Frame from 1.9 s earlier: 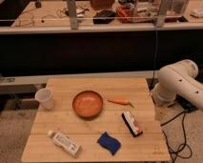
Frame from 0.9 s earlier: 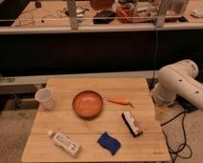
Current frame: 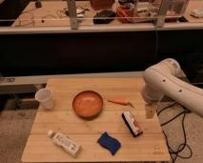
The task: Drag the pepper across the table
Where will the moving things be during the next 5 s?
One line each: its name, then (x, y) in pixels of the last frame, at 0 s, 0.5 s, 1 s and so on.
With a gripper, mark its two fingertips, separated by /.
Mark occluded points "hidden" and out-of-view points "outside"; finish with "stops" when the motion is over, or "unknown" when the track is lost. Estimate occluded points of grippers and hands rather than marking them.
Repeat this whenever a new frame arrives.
robot's right gripper: (150, 118)/(143, 96) (145, 119)/(138, 97) (143, 119)/(136, 97) (142, 119)/(135, 97) (140, 119)/(132, 97) (138, 119)/(130, 98) (136, 119)/(128, 98) (134, 118)/(125, 98) (133, 117)/(124, 97) (132, 116)/(123, 98) (131, 116)/(122, 98)

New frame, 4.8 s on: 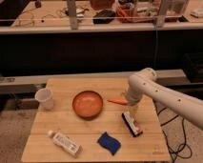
robot's right gripper: (132, 116)/(123, 98) (131, 116)/(122, 97) (130, 115)/(122, 97) (130, 115)/(121, 97) (129, 114)/(121, 97) (129, 115)/(121, 98) (129, 116)/(121, 98) (129, 116)/(121, 99) (128, 117)/(121, 100) (127, 113)/(119, 96) (125, 110)/(117, 94)

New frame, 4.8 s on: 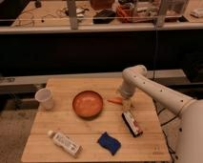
orange pepper: (121, 102) (121, 102) (121, 102) (121, 103) (121, 103) (122, 104) (122, 105) (124, 107) (125, 109) (127, 112) (129, 114)
black and white board eraser: (132, 124) (132, 124) (132, 124) (132, 124) (132, 124) (132, 124) (132, 124) (134, 126) (135, 129) (137, 131) (139, 133)
robot's right gripper: (126, 112)/(118, 95) (124, 110)/(117, 94) (123, 108)/(118, 98) (123, 110)/(117, 98) (122, 109)/(118, 100) (121, 107)/(119, 103) (121, 107)/(120, 105) (122, 109)/(121, 108) (123, 112)/(123, 111) (124, 115)/(124, 113) (125, 117)/(125, 116)

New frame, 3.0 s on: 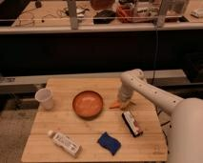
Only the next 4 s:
orange pepper: (122, 105) (124, 107) (125, 109) (127, 112) (129, 114) (131, 117) (132, 119) (134, 121) (136, 124)
black and white board eraser: (132, 124) (134, 126) (135, 129) (137, 131) (139, 133) (140, 136) (142, 138) (144, 140) (145, 143)
robot's right gripper: (121, 107)/(120, 105) (122, 109)/(121, 108) (123, 112)/(123, 111) (124, 115)/(124, 113) (125, 117)/(125, 116) (126, 120)/(126, 119) (131, 123)/(130, 122) (135, 125)/(134, 123) (137, 125)/(137, 124)

